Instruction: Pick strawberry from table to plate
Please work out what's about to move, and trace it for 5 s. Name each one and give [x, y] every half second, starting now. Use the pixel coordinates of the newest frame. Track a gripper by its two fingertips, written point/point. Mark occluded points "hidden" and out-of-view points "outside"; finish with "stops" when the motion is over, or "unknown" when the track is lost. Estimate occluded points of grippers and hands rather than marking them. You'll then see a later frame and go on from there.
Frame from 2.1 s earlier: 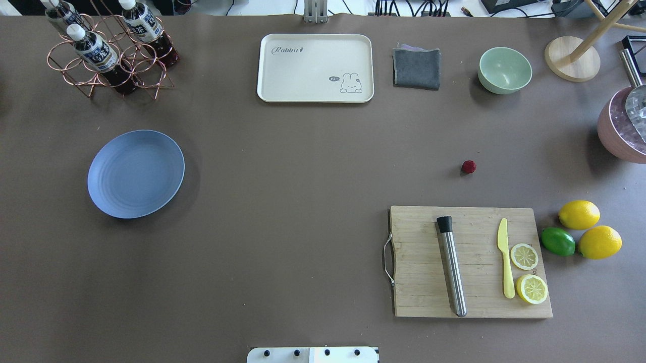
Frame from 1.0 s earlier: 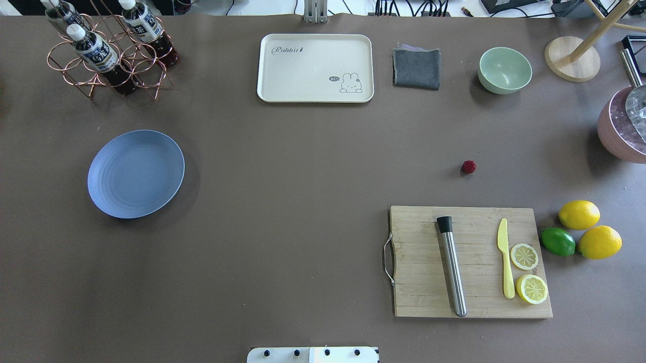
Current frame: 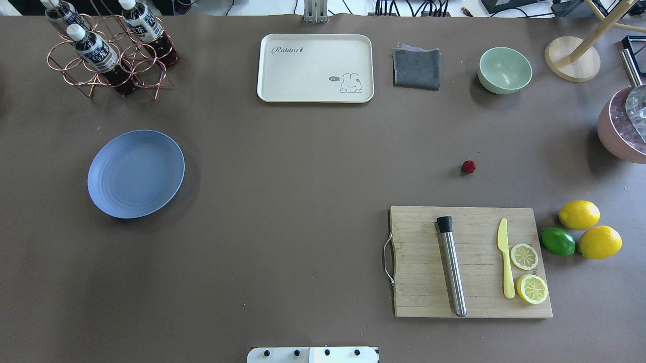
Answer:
blue plate: [136, 173] [136, 173] [136, 173] [136, 173] [136, 173] [136, 173] [137, 173] [153, 170] [172, 164] [238, 140] [286, 151]
robot's left gripper: outside outside outside [7, 129]/[37, 135] [53, 156]/[84, 163] [78, 164]/[105, 172] [94, 166]/[107, 170] [102, 167]/[103, 168] [131, 153]/[132, 153] [199, 132]/[200, 132] [243, 146]/[245, 146]

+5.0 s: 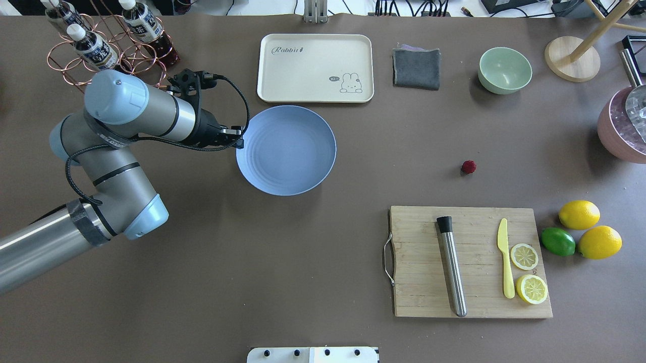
blue plate: [286, 150] [296, 163] [305, 174] stops
robot's left gripper: [241, 144]/[242, 144] [257, 161]/[258, 161] [262, 166]/[264, 166] [244, 159]/[270, 160] [173, 133]/[205, 134] [43, 89]/[75, 98] outside outside outside outside outside
robot's right gripper: outside outside outside outside [596, 93]/[636, 84] [510, 99]/[550, 95] [468, 118]/[506, 117] [461, 144]/[497, 142] [455, 160]/[488, 159] [451, 167]/[478, 165] [454, 168]/[466, 167]

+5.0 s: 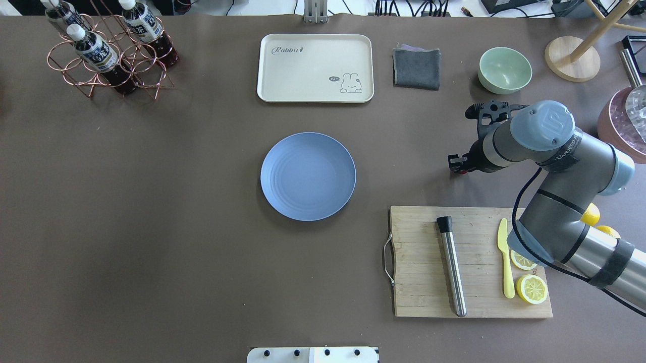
red strawberry: [465, 167] [435, 158] [382, 158] hidden hidden hidden hidden hidden [307, 179] stops
robot's right gripper: [454, 168]/[466, 168] [428, 157]/[440, 157] [373, 159]/[386, 161] [315, 170]/[328, 173] [297, 178]/[309, 182] [299, 179]/[312, 183] [300, 177]/[318, 182] [296, 154]/[331, 164] [357, 117]/[395, 123] [476, 105]/[516, 99] [603, 109]/[643, 95]

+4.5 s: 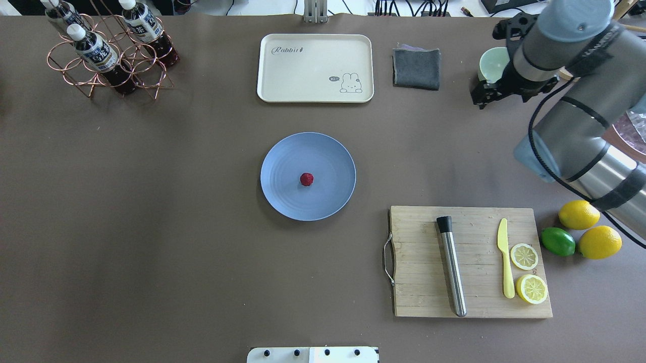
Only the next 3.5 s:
robot's right gripper: [485, 105]/[525, 98] [612, 110]/outside outside outside outside stops

